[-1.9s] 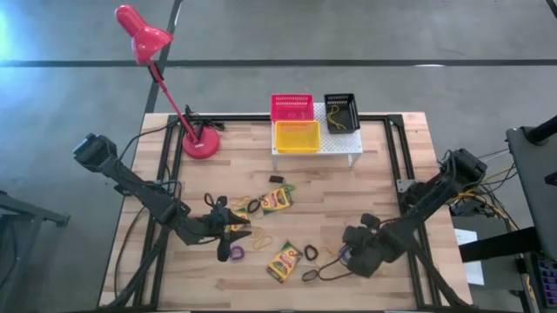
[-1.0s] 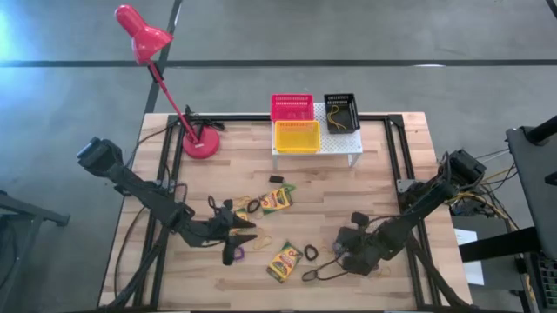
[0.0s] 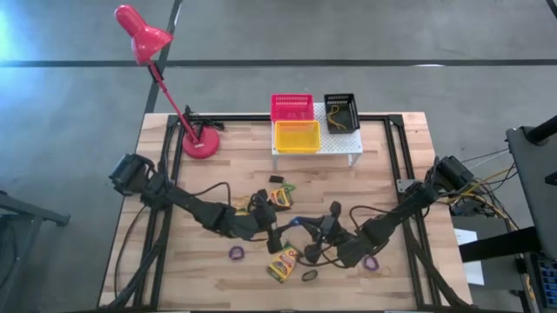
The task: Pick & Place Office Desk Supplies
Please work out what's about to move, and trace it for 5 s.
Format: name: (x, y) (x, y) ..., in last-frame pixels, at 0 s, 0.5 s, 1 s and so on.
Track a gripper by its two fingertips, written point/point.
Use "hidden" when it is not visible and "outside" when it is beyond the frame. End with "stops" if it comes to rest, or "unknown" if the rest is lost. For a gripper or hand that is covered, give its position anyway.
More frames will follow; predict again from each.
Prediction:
blue hair tie: (295, 222) (283, 198) (274, 174) (278, 150) (282, 127) (284, 109) stops
black hair tie: hidden hidden (311, 252) (311, 252) (311, 252) (311, 252) (311, 252) (311, 252) (311, 252) (306, 243) (288, 206)
robot's left gripper: (291, 208)/(295, 223) (291, 211)/(291, 212) (270, 151)/(270, 152) (283, 98)/(284, 99) (282, 101)/(283, 103) (276, 97)/(280, 104) (279, 133)/(280, 142) (265, 211)/(264, 221) (254, 219)/(255, 228) (256, 215)/(256, 224) (257, 214)/(258, 222)
robot's right gripper: (299, 218)/(299, 218) (293, 218)/(294, 217) (296, 183)/(300, 176) (314, 162)/(319, 158) (318, 163)/(322, 160) (315, 167)/(319, 164) (307, 202)/(308, 197) (308, 247)/(307, 238) (306, 250)/(306, 244) (307, 244)/(307, 243) (291, 174)/(291, 173)

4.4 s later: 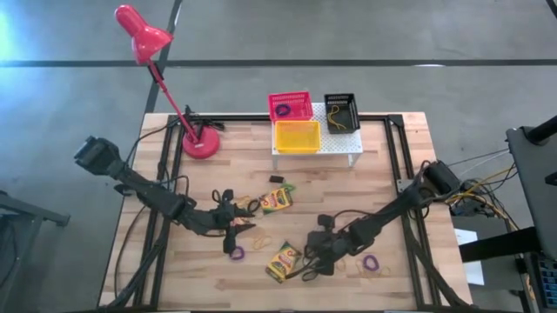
black hair tie: (311, 252) (288, 206) hidden hidden (297, 101) (295, 108) stops
robot's right gripper: (309, 246)/(309, 245) (292, 196)/(292, 196) (295, 131)/(295, 131) (293, 127)/(293, 127) (301, 96)/(301, 96) (299, 100)/(302, 97) (300, 143)/(303, 137) (330, 241)/(332, 235) (332, 257)/(334, 248) (331, 256)/(332, 251) (331, 254)/(331, 253)

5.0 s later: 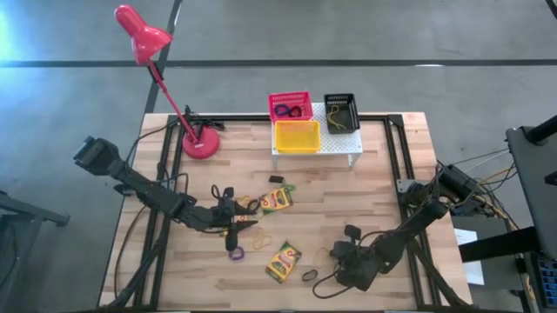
yellow rubber band: (329, 259) (329, 259) (321, 237) (324, 157) (336, 114) (337, 115) (338, 117) stops
robot's left gripper: (257, 213)/(258, 222) (257, 213)/(258, 222) (260, 209)/(261, 218) (262, 170)/(266, 178) (258, 146)/(263, 153) (260, 150)/(264, 157) (265, 164)/(267, 170) (262, 195)/(263, 202) (255, 214)/(256, 221) stops
robot's right gripper: (331, 254)/(331, 253) (330, 253)/(330, 253) (317, 224)/(317, 224) (329, 136)/(329, 136) (345, 90)/(345, 90) (338, 103)/(338, 103) (334, 106)/(339, 102) (310, 164)/(312, 159) (303, 208)/(304, 205) (300, 248)/(301, 241) (313, 281)/(309, 271)

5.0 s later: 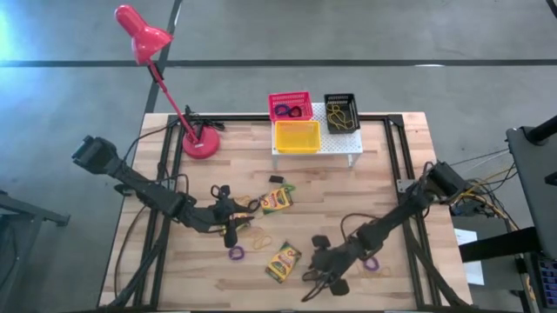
thin dark elastic band: (310, 275) (308, 274) (313, 147) (339, 106) (337, 109) hidden (343, 116) stops
yellow crayon box: (284, 262) (284, 262) (284, 262) (284, 262) (284, 262) (284, 262) (284, 262) (284, 262) (284, 254) (292, 247) (300, 241)
robot's left gripper: (253, 211)/(255, 217) (253, 211)/(255, 217) (253, 208)/(255, 215) (253, 208)/(255, 215) (253, 208)/(255, 215) (253, 209)/(254, 216) (253, 231)/(252, 238) (259, 259)/(258, 264) (264, 260)/(264, 260) (270, 262)/(270, 262) (309, 249)/(309, 249)
robot's right gripper: (313, 281)/(309, 271) (311, 273)/(311, 272) (316, 152)/(316, 152) (344, 118)/(344, 118) (343, 112)/(345, 112) (335, 113)/(341, 109) (313, 211)/(315, 205) (295, 265)/(295, 264) (298, 236)/(298, 236) (308, 226)/(308, 226) (323, 239)/(323, 239)

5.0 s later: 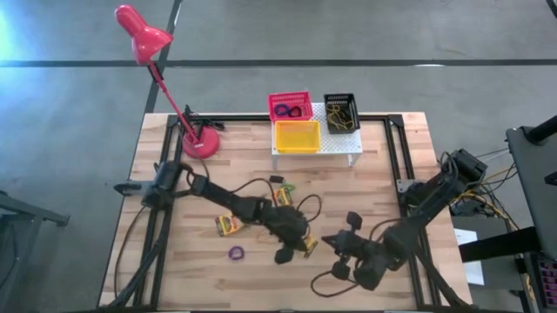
robot's left gripper: (309, 249)/(309, 249) (289, 232)/(289, 232) (280, 233)/(280, 233) (283, 235)/(283, 235) (281, 238)/(281, 238) (275, 239)/(275, 239) (277, 240)/(277, 240) (282, 239)/(282, 239) (278, 236)/(278, 236) (281, 236)/(281, 236) (285, 236)/(285, 236)
robot's right gripper: (323, 239)/(323, 239) (321, 260)/(322, 256) (312, 253)/(313, 247) (309, 247)/(310, 245) (303, 247)/(304, 244) (295, 242)/(296, 240) (305, 248)/(306, 244) (316, 258)/(317, 253) (309, 250)/(309, 250) (299, 243)/(299, 243) (290, 243)/(292, 239)

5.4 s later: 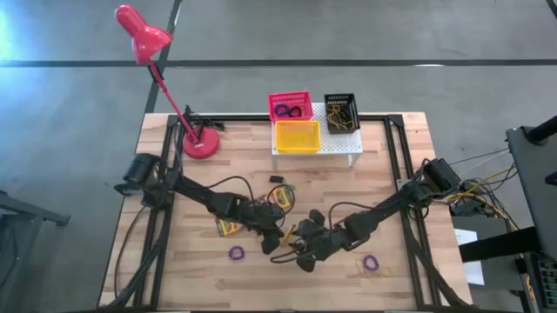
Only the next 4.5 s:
robot's left gripper: (283, 236)/(283, 236) (279, 246)/(279, 246) (282, 241)/(282, 241) (274, 230)/(274, 230) (272, 225)/(272, 225) (272, 225)/(272, 225) (279, 226)/(279, 226) stops
robot's right gripper: (288, 244)/(292, 234) (286, 237)/(291, 224) (288, 238)/(291, 225) (313, 238)/(316, 231) (306, 230)/(306, 230) (304, 231)/(304, 231) (304, 233)/(304, 233) (302, 235)/(302, 235) stops

